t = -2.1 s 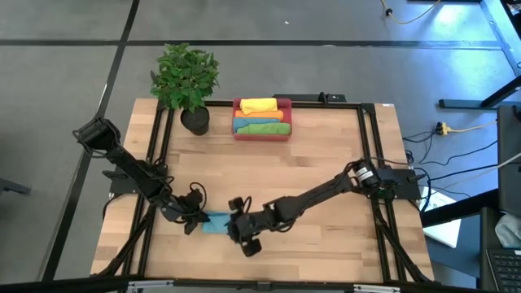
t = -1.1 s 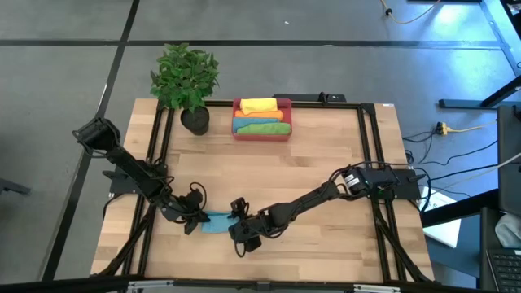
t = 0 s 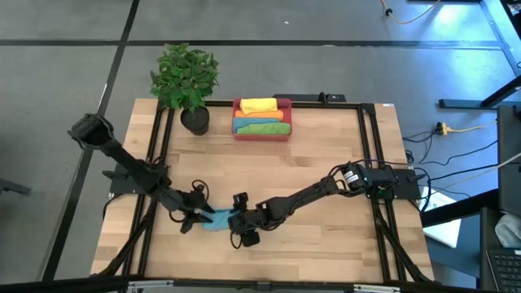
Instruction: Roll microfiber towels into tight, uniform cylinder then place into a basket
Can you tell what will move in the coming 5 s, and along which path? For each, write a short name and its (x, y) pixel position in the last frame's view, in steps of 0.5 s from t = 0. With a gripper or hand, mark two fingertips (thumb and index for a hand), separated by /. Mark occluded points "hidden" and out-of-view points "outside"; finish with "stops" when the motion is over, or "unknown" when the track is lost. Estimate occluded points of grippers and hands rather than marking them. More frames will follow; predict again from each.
blue microfiber towel: (220, 219) (220, 219) (220, 219) (220, 218) (221, 217) (221, 216) (228, 206) (242, 158) (251, 129) (256, 115) (259, 112)
robot's left gripper: (215, 215)/(213, 223) (215, 209)/(212, 219) (215, 222)/(213, 232) (211, 217)/(210, 228) (212, 208)/(210, 225) (213, 213)/(213, 218) (220, 208)/(220, 208) (237, 159)/(237, 159) (250, 119)/(250, 119) (251, 110)/(252, 110) (252, 116)/(252, 117)
robot's right gripper: (237, 227)/(234, 213) (237, 226)/(234, 212) (237, 226)/(235, 212) (237, 226)/(235, 212) (237, 226)/(235, 212) (239, 224)/(238, 214) (245, 214)/(245, 212) (259, 168)/(259, 166) (268, 126)/(268, 124) (273, 107)/(274, 105) (274, 112)/(274, 111)

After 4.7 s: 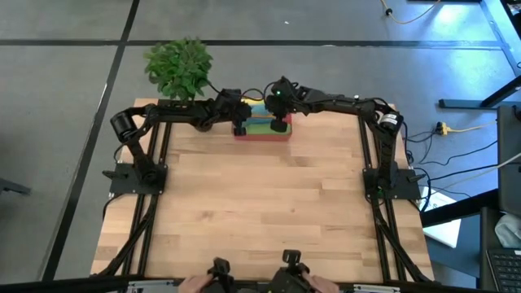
hand on the right: (310, 289)/(303, 273) (312, 290)/(310, 273) (314, 291)/(317, 272) outside outside outside outside outside outside outside outside
robot's left gripper: (252, 112)/(252, 112) (252, 117)/(252, 118) (251, 116)/(251, 125) (245, 130)/(247, 141) (212, 154)/(212, 164) (193, 152)/(193, 161) (204, 167)/(204, 175) stops
robot's right gripper: (274, 108)/(274, 106) (274, 116)/(274, 114) (284, 119)/(287, 106) (285, 119)/(288, 108) (296, 149)/(295, 141) (327, 152)/(327, 145) (323, 164)/(322, 158) stops

